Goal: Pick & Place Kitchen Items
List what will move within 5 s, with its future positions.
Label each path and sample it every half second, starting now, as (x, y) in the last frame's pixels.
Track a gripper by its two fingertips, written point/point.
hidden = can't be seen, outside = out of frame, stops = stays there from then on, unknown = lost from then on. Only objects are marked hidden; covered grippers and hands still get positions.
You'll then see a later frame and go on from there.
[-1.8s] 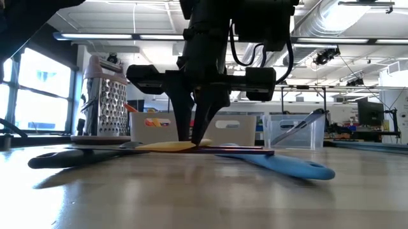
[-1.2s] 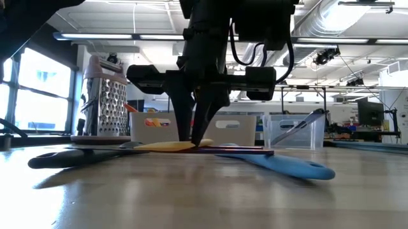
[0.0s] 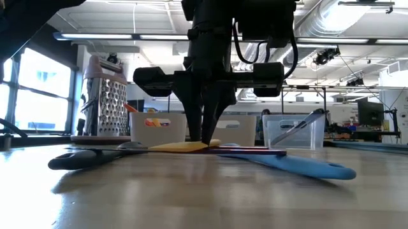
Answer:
yellow spatula: (187, 146) (189, 140) (187, 128) (205, 97) (234, 62) (247, 45) hidden hidden hidden hidden hidden
robot's left gripper: (196, 149)/(198, 149) (198, 143)/(199, 143) (199, 140)/(200, 140) (212, 104)/(213, 104) (238, 64)/(239, 64) (282, 10)/(283, 9) outside outside outside outside outside

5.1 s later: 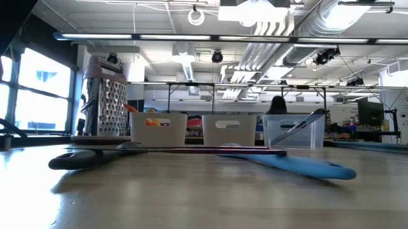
yellow spatula: hidden hidden hidden hidden hidden hidden hidden hidden (157, 23) (140, 69) (151, 83)
robot's left gripper: outside outside outside outside outside outside outside outside (166, 36)/(166, 36) (144, 78)/(144, 78) (158, 95)/(158, 95)

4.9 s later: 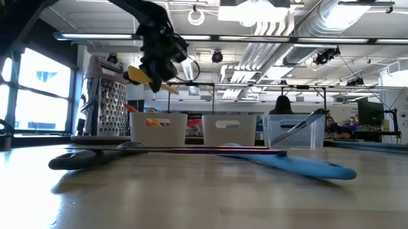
yellow spatula: (151, 80) (150, 97) (150, 100) (150, 105) (150, 106) (152, 112) (153, 114) (154, 118) stops
robot's left gripper: (156, 90)/(156, 90) (155, 107)/(156, 107) (154, 108)/(154, 108) (153, 115)/(154, 114) (155, 117)/(156, 117) (155, 119)/(159, 118) (159, 121)/(162, 119) (154, 124)/(163, 121) (151, 116)/(161, 113) (166, 87)/(175, 83) (177, 46)/(185, 36)

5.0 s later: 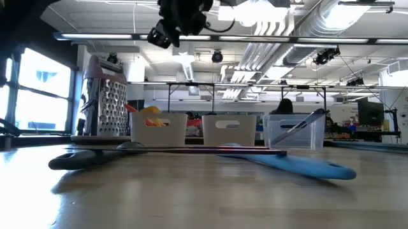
iridescent table knife: (201, 148) (201, 148) (201, 148) (201, 148) (201, 148) (201, 148) (201, 148) (201, 148) (200, 148) (199, 140) (205, 109)
robot's left gripper: (177, 46)/(185, 36) (186, 40)/(188, 32) (198, 75)/(199, 73) (208, 106)/(207, 104) (219, 120)/(219, 117) (209, 137)/(209, 137) (202, 152)/(201, 152) (199, 165)/(197, 166) (197, 167)/(197, 167) (194, 161)/(194, 161) (187, 131)/(187, 130)

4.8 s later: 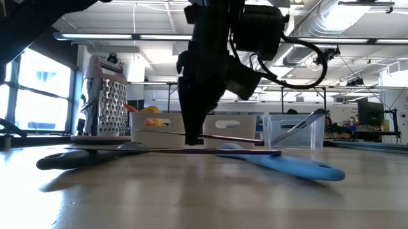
iridescent table knife: (199, 135) (213, 69) (228, 13) (243, 4) (252, 2) (254, 2) (255, 3) (259, 3) (275, 6) (291, 27) (308, 48)
robot's left gripper: (190, 145)/(190, 144) (209, 83)/(209, 82) outside outside outside outside outside outside outside outside outside
robot's right gripper: outside outside outside outside outside outside outside outside outside outside (303, 25)/(302, 25)

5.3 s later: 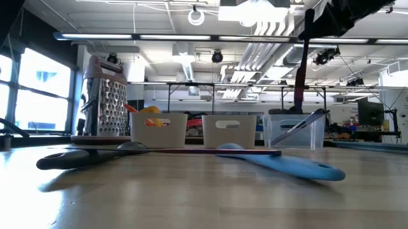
iridescent table knife: (304, 62) (298, 80) (286, 85) (279, 100) (275, 106) (276, 106) (278, 106) (281, 108) (302, 125) stops
robot's left gripper: outside outside outside outside outside outside outside outside outside (220, 1)/outside (220, 77)/(223, 67)
robot's right gripper: (298, 38)/(298, 38) (293, 65)/(293, 65) (282, 60)/(282, 60) (273, 75)/(273, 75) (269, 91)/(269, 91) (272, 91)/(272, 91) (275, 97)/(276, 98) (284, 98)/(286, 100) (302, 90)/(305, 94) (315, 42)/(312, 53) (328, 37)/(324, 49)

